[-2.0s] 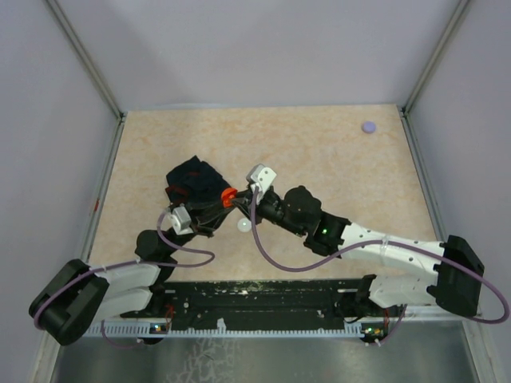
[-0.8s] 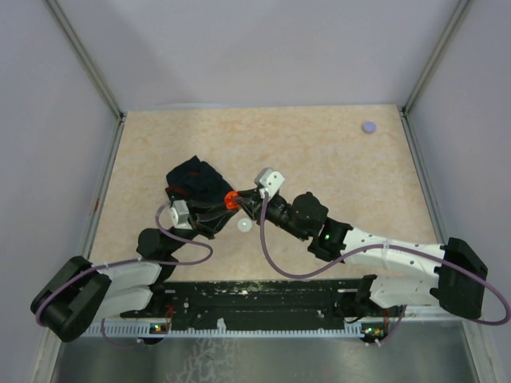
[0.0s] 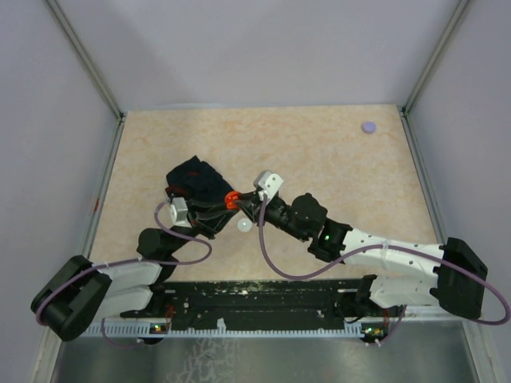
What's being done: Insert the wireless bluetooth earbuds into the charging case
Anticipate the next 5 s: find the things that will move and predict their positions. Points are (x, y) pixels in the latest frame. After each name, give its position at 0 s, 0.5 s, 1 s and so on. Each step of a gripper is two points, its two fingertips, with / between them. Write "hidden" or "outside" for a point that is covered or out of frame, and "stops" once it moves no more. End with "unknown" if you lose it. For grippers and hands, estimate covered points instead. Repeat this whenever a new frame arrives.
orange charging case: (232, 200) (232, 200) (231, 199) (229, 198) (228, 197) (233, 205) (238, 212) (239, 213) (239, 211) (227, 209) (223, 224)
robot's left gripper: (235, 203)/(237, 207) (234, 202)/(236, 206) (233, 201)/(235, 205) (231, 202)/(233, 206) (228, 200)/(231, 204) (232, 206)/(235, 210) (239, 215)/(240, 220) (240, 214)/(241, 219) (240, 213)/(242, 217) (226, 210)/(229, 212) (222, 226)/(225, 226)
robot's right gripper: (234, 199)/(236, 196) (234, 200)/(236, 196) (232, 203)/(236, 198) (234, 205)/(241, 195) (239, 206)/(250, 193) (247, 196)/(260, 177) (240, 209)/(245, 196) (239, 215)/(241, 204) (244, 212)/(246, 199) (263, 199)/(277, 187) (290, 200)/(311, 193)

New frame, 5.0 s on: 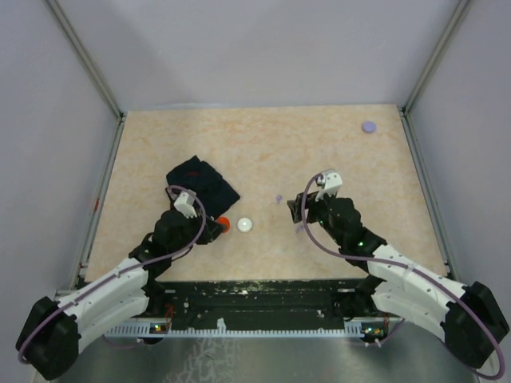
robot's left gripper: (222, 226)/(225, 226) (227, 231)/(230, 231) (220, 230)/(233, 226) (199, 209)/(224, 207) (181, 188)/(209, 194) (172, 188)/(200, 193) (166, 186)/(195, 190) (165, 186)/(193, 189) (166, 186)/(194, 189) (173, 185)/(199, 190) (185, 186)/(209, 193)
robot's right gripper: (289, 200)/(310, 194) (298, 191)/(321, 187) (299, 190)/(322, 186) (298, 189)/(324, 186) (329, 159)/(357, 167) (365, 139)/(385, 150) (364, 125)/(382, 130) (362, 126)/(376, 130) (362, 127)/(374, 130) (343, 147)/(354, 149) (311, 154)/(323, 151)

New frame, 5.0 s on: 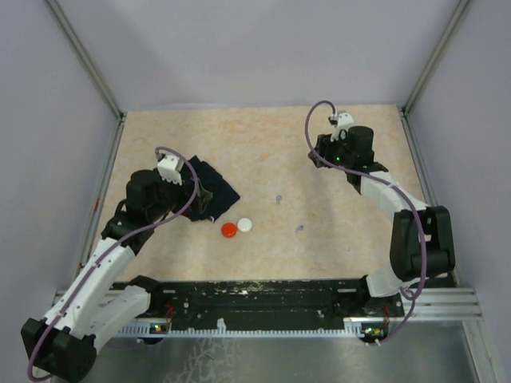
purple charging case: hidden (281, 181) (261, 201) (249, 207) (245, 208) (244, 209) (231, 200) (225, 190) (229, 189) (231, 189) (233, 192)
robot's left gripper: (186, 186)/(210, 193) (206, 191)/(224, 197) (225, 194)/(235, 198) (236, 206)/(240, 208) (242, 209)/(243, 210) (241, 208)/(241, 209) (229, 200)/(230, 201) (223, 190)/(224, 190) (227, 188)/(227, 189) stops
robot's right gripper: (310, 155)/(321, 151) (274, 187)/(281, 175) (257, 209)/(259, 193) (246, 214)/(244, 197) (242, 219)/(239, 202) (243, 218)/(241, 197) (242, 207)/(248, 186) (239, 194)/(246, 184) (235, 189)/(238, 183) (235, 189)/(237, 185) (237, 191)/(238, 189)

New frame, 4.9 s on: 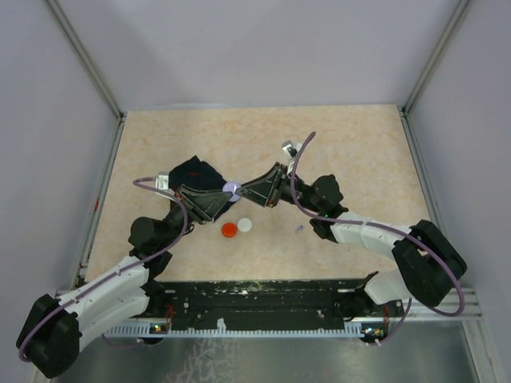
purple charging case: (232, 191) (238, 195) (249, 200) (255, 210) (255, 216) (252, 217) (246, 214) (244, 209) (246, 212) (249, 216) (247, 218)
robot's left gripper: (229, 189)/(230, 191) (226, 191)/(232, 197) (239, 196)/(244, 208) (249, 208)/(250, 218) (252, 215)/(252, 219) (248, 217)/(248, 218) (243, 212)/(244, 215) (242, 208)/(242, 211) (244, 210)/(245, 218) (247, 216)/(248, 226) (249, 219)/(249, 223)
robot's right gripper: (236, 190)/(237, 188) (242, 193)/(243, 190) (251, 199)/(252, 194) (255, 209)/(255, 204) (253, 216)/(253, 211) (254, 216)/(254, 205) (252, 215)/(251, 203) (248, 211)/(247, 206) (252, 210)/(252, 207) (253, 216)/(253, 213) (251, 219)/(251, 215)

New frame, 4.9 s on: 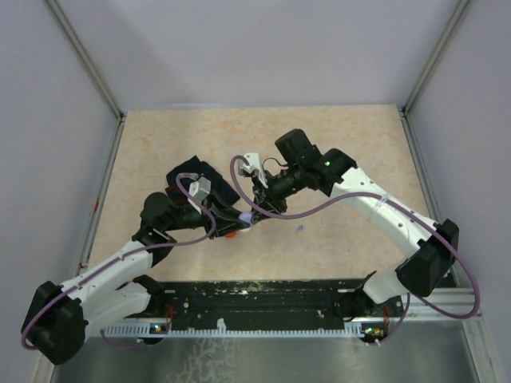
purple charging case: (248, 219) (247, 218) (246, 216) (246, 215) (246, 215) (246, 217) (247, 218) (248, 224) (240, 214) (234, 209) (233, 210)
robot's left gripper: (249, 219)/(249, 224) (248, 218)/(248, 223) (247, 216)/(247, 221) (247, 215)/(248, 224) (248, 216)/(248, 221) (247, 217)/(248, 223) (247, 219)/(248, 226) (248, 226)/(249, 233) (240, 215)/(242, 220) (234, 213)/(237, 217) (232, 213)/(235, 218)
robot's right gripper: (251, 219)/(251, 216) (250, 217)/(250, 214) (250, 216)/(249, 213) (250, 214)/(250, 211) (250, 216)/(250, 212) (250, 216)/(250, 213) (250, 219)/(250, 213) (253, 211)/(254, 202) (266, 190)/(280, 179) (279, 198)/(302, 191) (276, 197)/(292, 195)

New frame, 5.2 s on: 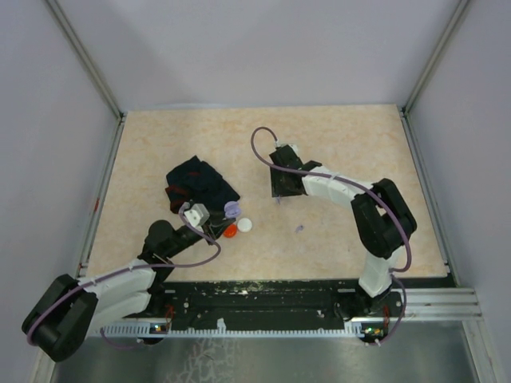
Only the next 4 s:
purple earbud: (279, 199) (279, 199) (279, 199) (279, 199) hidden hidden hidden (237, 202) (235, 203)
robot's left gripper: (232, 214)/(235, 218) (233, 215)/(236, 219) (234, 217)/(237, 222) (234, 217)/(237, 222) (233, 216)/(236, 220) (234, 211)/(237, 215) (239, 207)/(241, 212) stops
robot's right gripper: (275, 194)/(287, 193) (276, 196)/(284, 196) (274, 198)/(280, 197) (274, 198)/(280, 197) (274, 197)/(278, 196) (264, 171)/(268, 170) (247, 181)/(250, 179) (236, 199)/(238, 196) (233, 202)/(234, 198)

